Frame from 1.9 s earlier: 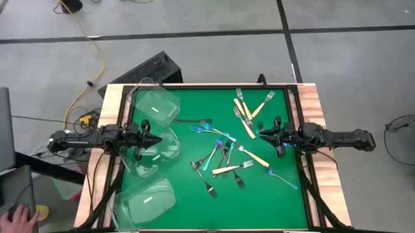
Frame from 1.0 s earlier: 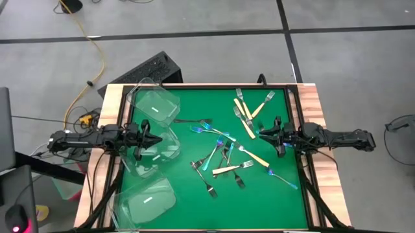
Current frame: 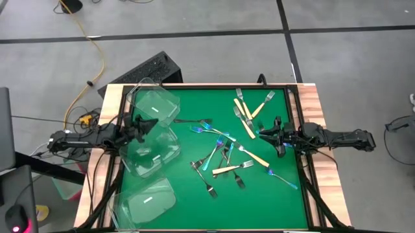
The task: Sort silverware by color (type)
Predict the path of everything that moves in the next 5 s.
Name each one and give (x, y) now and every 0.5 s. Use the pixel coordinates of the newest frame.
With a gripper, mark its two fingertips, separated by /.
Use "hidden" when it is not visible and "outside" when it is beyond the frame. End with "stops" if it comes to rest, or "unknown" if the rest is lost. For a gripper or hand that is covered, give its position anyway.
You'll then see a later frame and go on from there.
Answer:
robot's left gripper: (158, 120)/(158, 120) (155, 115)/(155, 115) (154, 113)/(154, 113) (151, 111)/(151, 111) (128, 98)/(127, 98) (140, 93)/(138, 96) (150, 91)/(154, 96) (156, 104)/(157, 110) (160, 109)/(160, 114) (172, 115)/(172, 121) (166, 107)/(166, 112)
robot's right gripper: (259, 137)/(259, 132) (261, 133)/(260, 129) (264, 125)/(263, 122) (266, 125)/(264, 124) (286, 99)/(285, 95) (265, 101)/(271, 94) (271, 104)/(280, 99) (282, 116)/(290, 111) (272, 132)/(280, 127) (270, 142)/(277, 137) (269, 143)/(276, 138)

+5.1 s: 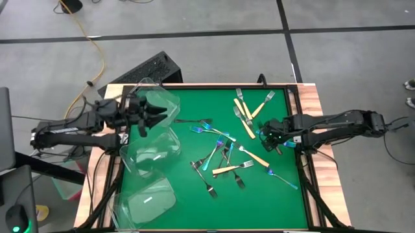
black fork: (270, 138) (270, 138) (269, 139) (264, 140) (259, 140) (258, 140) (258, 140) (259, 138) (256, 137) (241, 130) (210, 114)
robot's left gripper: (164, 110)/(165, 115) (156, 106)/(156, 110) (156, 105)/(157, 109) (156, 105)/(157, 109) (156, 104)/(157, 108) (156, 104)/(157, 108) (155, 103)/(156, 106) (154, 102)/(156, 105) (154, 102)/(156, 105) (154, 102)/(156, 105) (149, 99)/(150, 102)
robot's right gripper: (268, 143)/(275, 138) (269, 145)/(276, 140) (269, 146)/(274, 143) (267, 144)/(267, 144) (254, 133)/(255, 133) (256, 140)/(263, 137) (256, 143)/(262, 139) (259, 143)/(262, 141) (259, 142)/(259, 141) (244, 134)/(245, 133) (209, 115)/(209, 115)

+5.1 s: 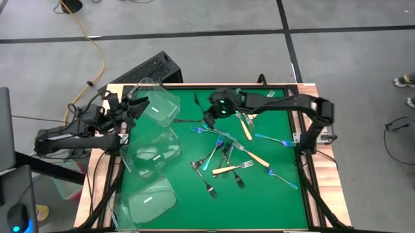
black fork: (204, 111) (176, 103) (164, 97) (162, 95) (164, 95) (169, 98) (169, 100) (166, 110) (160, 110) stops
robot's right gripper: (202, 114)/(203, 113) (173, 105)/(174, 105) (163, 97)/(164, 97) (160, 92)/(160, 91) (164, 95)/(164, 95) (168, 98)/(169, 97) (168, 99)/(169, 98) (167, 98)/(170, 95) (198, 93)/(200, 89) (197, 113)/(198, 108) (194, 121)/(195, 117)

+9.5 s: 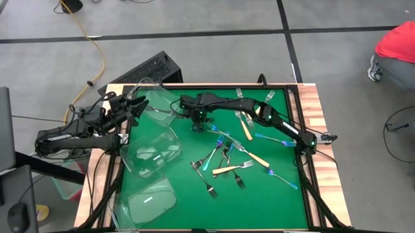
black fork: (195, 118) (195, 114) (196, 109) (181, 103) (164, 96) (162, 92) (164, 92) (164, 92) (164, 93) (163, 100) (163, 100)
robot's right gripper: (197, 119)/(197, 118) (200, 120)/(200, 120) (200, 114)/(200, 114) (181, 106)/(181, 106) (162, 98)/(163, 98) (160, 88)/(160, 88) (163, 91)/(163, 91) (165, 94)/(165, 93) (165, 94)/(165, 93) (164, 95)/(166, 92) (174, 82)/(176, 77)

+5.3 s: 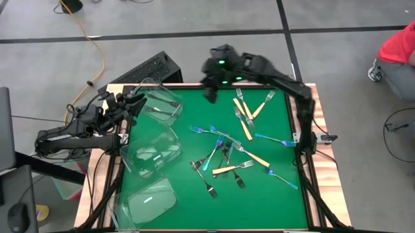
wooden-handled fork: (243, 124) (243, 124) (243, 124) (243, 124) (243, 124) (240, 123) (236, 123) (232, 123) stops
robot's right gripper: (199, 87)/(201, 82) (236, 112)/(239, 107) (257, 131)/(262, 129) (246, 132)/(253, 127) (243, 132)/(250, 128) (247, 130)/(248, 129) (240, 124)/(241, 124) (234, 121)/(237, 119) (229, 131)/(235, 127) (233, 131)/(234, 131) (230, 126)/(231, 126)

